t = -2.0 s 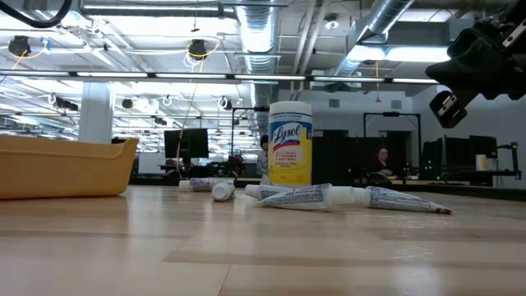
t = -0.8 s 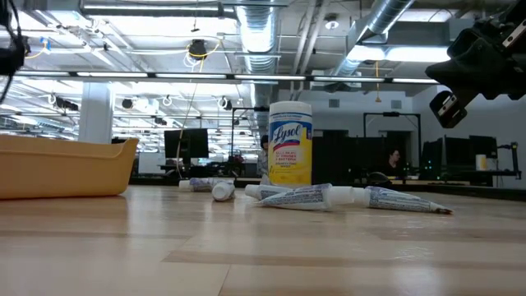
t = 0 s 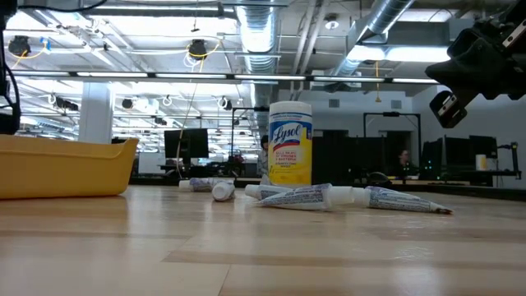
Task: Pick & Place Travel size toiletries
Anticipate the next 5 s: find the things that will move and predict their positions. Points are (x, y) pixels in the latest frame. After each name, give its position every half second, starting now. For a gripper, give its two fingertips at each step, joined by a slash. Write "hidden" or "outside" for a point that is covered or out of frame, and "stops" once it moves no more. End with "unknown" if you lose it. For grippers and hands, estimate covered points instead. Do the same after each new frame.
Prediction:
robot's left gripper: outside outside outside outside outside (110, 50)/(110, 50) (119, 66)/(119, 66) (120, 62)/(120, 62) stops
robot's right gripper: (427, 72)/(427, 72) (427, 72)/(427, 72) (427, 72)/(427, 72) (427, 72)/(427, 72) (427, 72)/(427, 72) (427, 72)/(427, 72) (427, 72)/(427, 72) (419, 58)/(419, 58) outside/(410, 3) outside outside

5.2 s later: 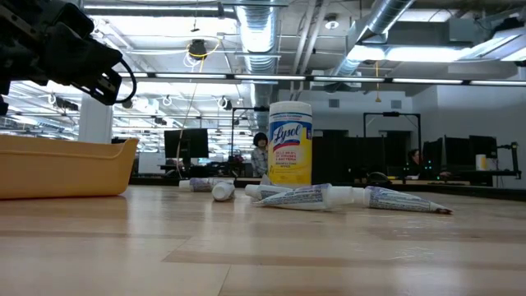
small white toothpaste tube: (270, 182) (270, 182) (270, 182) (270, 182) (270, 182) (273, 182) (281, 149) (365, 69) (455, 21) hidden hidden
robot's left gripper: (120, 58)/(120, 58) (120, 58)/(120, 57) (120, 57)/(120, 57) (120, 57)/(120, 57) (121, 58)/(121, 57) (121, 55)/(121, 54) (121, 55)/(121, 54) (123, 59)/(123, 59) (124, 68)/(124, 67) (125, 72)/(125, 72) (121, 44)/(121, 44)
robot's right gripper: outside (337, 15)/(352, 21) (313, 90)/(326, 94) (268, 143)/(293, 149) (249, 186)/(276, 194) (260, 190)/(273, 193) (256, 173)/(261, 174) (325, 74)/(330, 75) outside outside outside

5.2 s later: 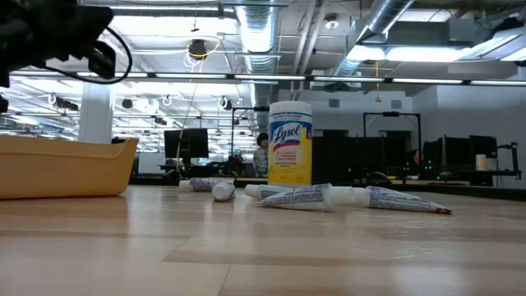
small white toothpaste tube: (398, 200) (398, 200) (398, 200) (398, 200) (398, 200) (398, 200) (398, 200) (400, 192) (406, 171) (454, 188) (502, 206)
robot's left gripper: (112, 16)/(112, 16) (110, 2)/(110, 2) (110, 2)/(110, 2) (109, 2)/(109, 2) (105, 3)/(105, 3) (106, 3)/(106, 3) (105, 1)/(105, 1) outside stops
robot's right gripper: outside outside outside (321, 108)/(338, 117) (325, 129)/(335, 135) (327, 158)/(337, 161) (340, 211)/(346, 205) (344, 212)/(347, 210) (346, 173)/(347, 173) (407, 103)/(408, 104) (499, 171)/(491, 168)

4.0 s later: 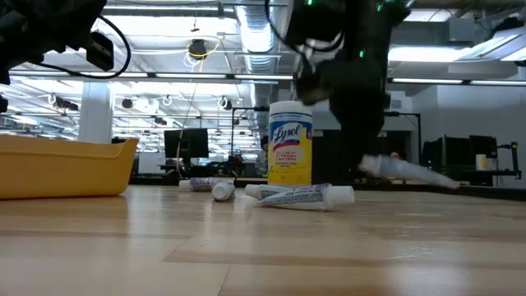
small white toothpaste tube: (406, 171) (454, 188) (502, 206) (522, 214) (523, 215) (504, 193) (496, 118) (519, 53) hidden hidden hidden
robot's right gripper: (346, 173)/(347, 173) (407, 103)/(408, 104) (499, 171)/(491, 168) outside outside (497, 218)/(491, 215) (459, 109)/(454, 117) outside outside outside outside

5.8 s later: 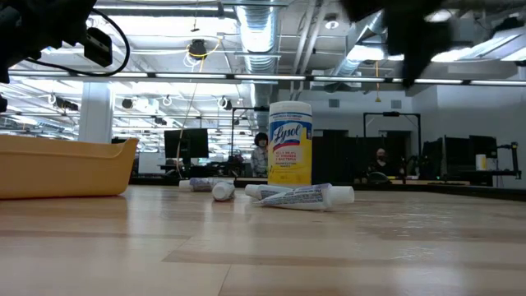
small white toothpaste tube: (307, 197) (307, 197) (307, 197) (309, 197) (322, 113) (498, 46) hidden hidden hidden hidden hidden
robot's right gripper: (390, 59)/(404, 88) (322, 158)/(334, 172) (321, 206)/(332, 208) (327, 207)/(330, 208) (341, 119)/(343, 123) outside outside outside outside outside (273, 100)/(291, 116)

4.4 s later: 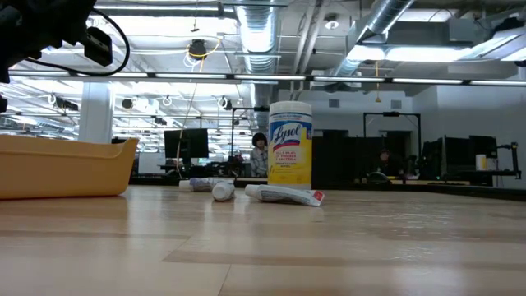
small white toothpaste tube: (284, 195) (284, 195) (285, 195) (285, 194) (292, 195) (317, 201) (342, 206) (352, 208) (352, 208) (356, 209) (364, 210)
robot's right gripper: outside (300, 77)/(317, 98) (237, 158)/(253, 162) (240, 181)/(254, 182) (245, 198)/(260, 198) (254, 199)/(257, 199) (259, 175)/(260, 175) (272, 147)/(276, 156) (280, 229)/(294, 224) (288, 229)/(290, 228) (278, 175)/(284, 176)

